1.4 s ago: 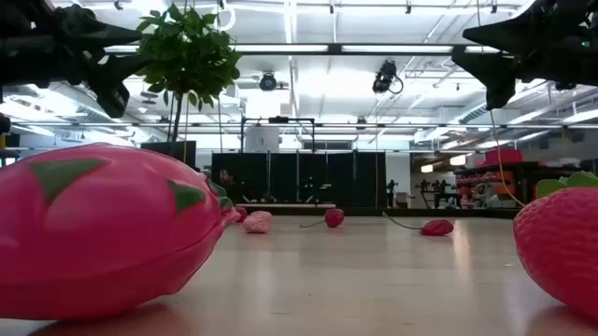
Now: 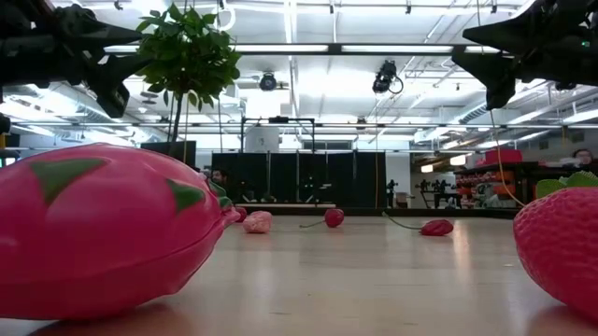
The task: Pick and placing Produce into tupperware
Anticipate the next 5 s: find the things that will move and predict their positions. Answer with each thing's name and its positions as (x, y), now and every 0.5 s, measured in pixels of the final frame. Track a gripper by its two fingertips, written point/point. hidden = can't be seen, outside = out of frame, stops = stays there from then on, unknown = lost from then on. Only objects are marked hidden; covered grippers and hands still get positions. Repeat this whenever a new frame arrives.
robot's left gripper: (154, 58)/(142, 36) (163, 59)/(160, 42) outside outside outside outside (201, 15)/outside (201, 22)/(204, 7) (200, 31)/(203, 17) (196, 45)/(200, 32) (194, 51)/(198, 37)
robot's right gripper: (462, 34)/(451, 58) (469, 11)/(456, 38) outside outside (447, 19)/(449, 44) (438, 6)/(440, 37) (410, 4)/(416, 37) (491, 73)/(497, 93) (490, 99)/(509, 106) (539, 125)/(564, 120) outside

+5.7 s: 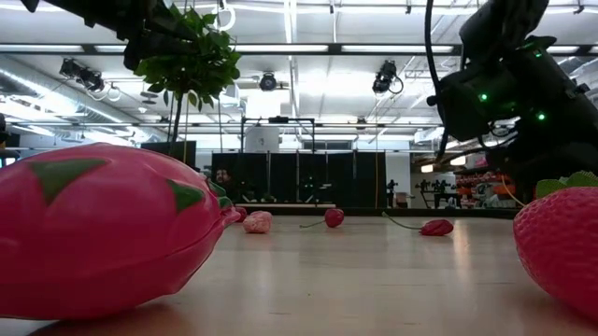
purple onion: hidden hidden hidden hidden hidden hidden hidden (563, 188) (558, 122) hidden hidden
robot's right gripper: outside outside outside outside outside (589, 243)/outside (593, 243)/outside (556, 220)/(581, 210) outside outside outside

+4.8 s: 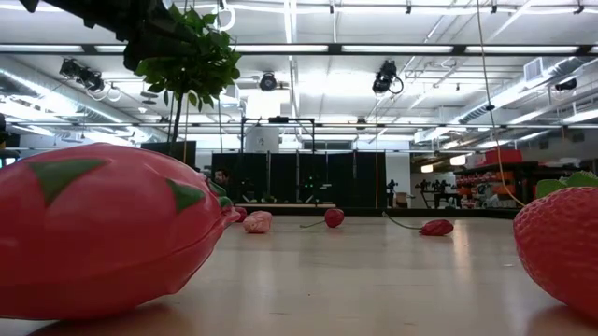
robot's left gripper: (194, 53)/(198, 40) (188, 66)/(192, 55) stops
robot's right gripper: outside outside outside outside outside outside outside outside/(569, 4) (384, 4)/(398, 70) (418, 161)/(422, 176) (383, 214)/(396, 211)

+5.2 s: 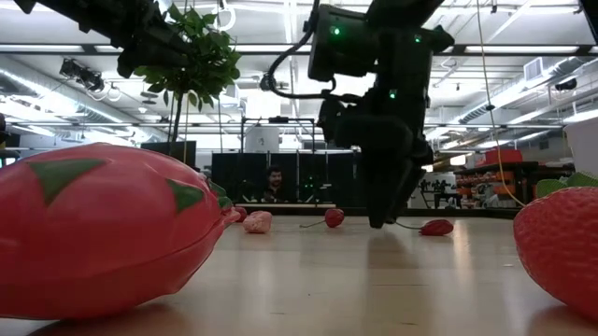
flattened red cherry with stem: (436, 228) (435, 227) (443, 203) (515, 39) hidden hidden hidden hidden hidden hidden hidden
round red cherry with stem: (334, 217) (334, 217) (334, 217) (334, 217) (334, 217) (334, 217) (334, 217) (334, 217) (334, 217) (334, 217) (334, 201)
robot's right gripper: (376, 227)/(390, 222) (383, 224)/(392, 223) (385, 206)/(386, 206) (474, 54)/(475, 55) outside outside outside (403, 52)/(420, 76) (314, 156)/(330, 168) (321, 212)/(341, 216) (330, 224)/(341, 224)

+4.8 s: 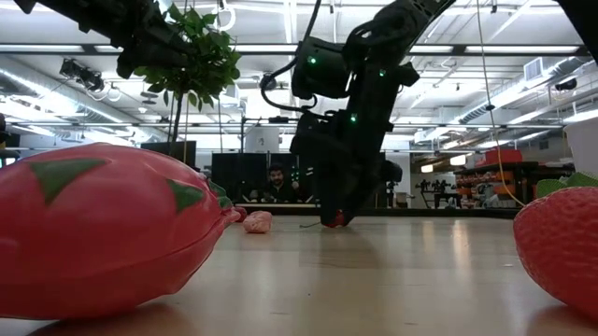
round red cherry with stem: (334, 217) (335, 175) hidden hidden hidden hidden hidden hidden hidden hidden hidden
robot's left gripper: (189, 64)/(193, 51) (189, 64)/(193, 51) (189, 64)/(193, 52) (189, 64)/(193, 52) (192, 56)/(197, 42) (193, 56)/(197, 43) (159, 102)/(160, 87) (101, 157)/(109, 146) (74, 197)/(80, 200) (84, 210)/(92, 215) (88, 211)/(96, 215)
robot's right gripper: (325, 223)/(342, 224) (331, 199)/(334, 200) (466, 26)/(472, 33) outside outside (445, 2)/(471, 28) (384, 10)/(401, 32) (380, 25)/(396, 45) stops

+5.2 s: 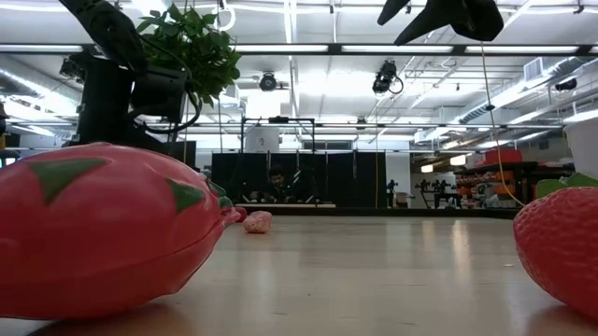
robot's left gripper: (88, 210)/(97, 215) (89, 209)/(98, 215) (91, 210)/(96, 215) (79, 217)/(83, 224) (87, 217)/(92, 223) (88, 219)/(91, 221) (246, 75)/(250, 61) outside outside outside outside
robot's right gripper: (381, 24)/(396, 44) (381, 24)/(396, 44) (381, 24)/(396, 44) (380, 24)/(396, 44) (380, 24)/(396, 44) (380, 24)/(396, 45) (455, 86)/(472, 90) (507, 106)/(519, 104) (524, 103)/(538, 106) (530, 154)/(544, 158) (523, 167)/(537, 172)

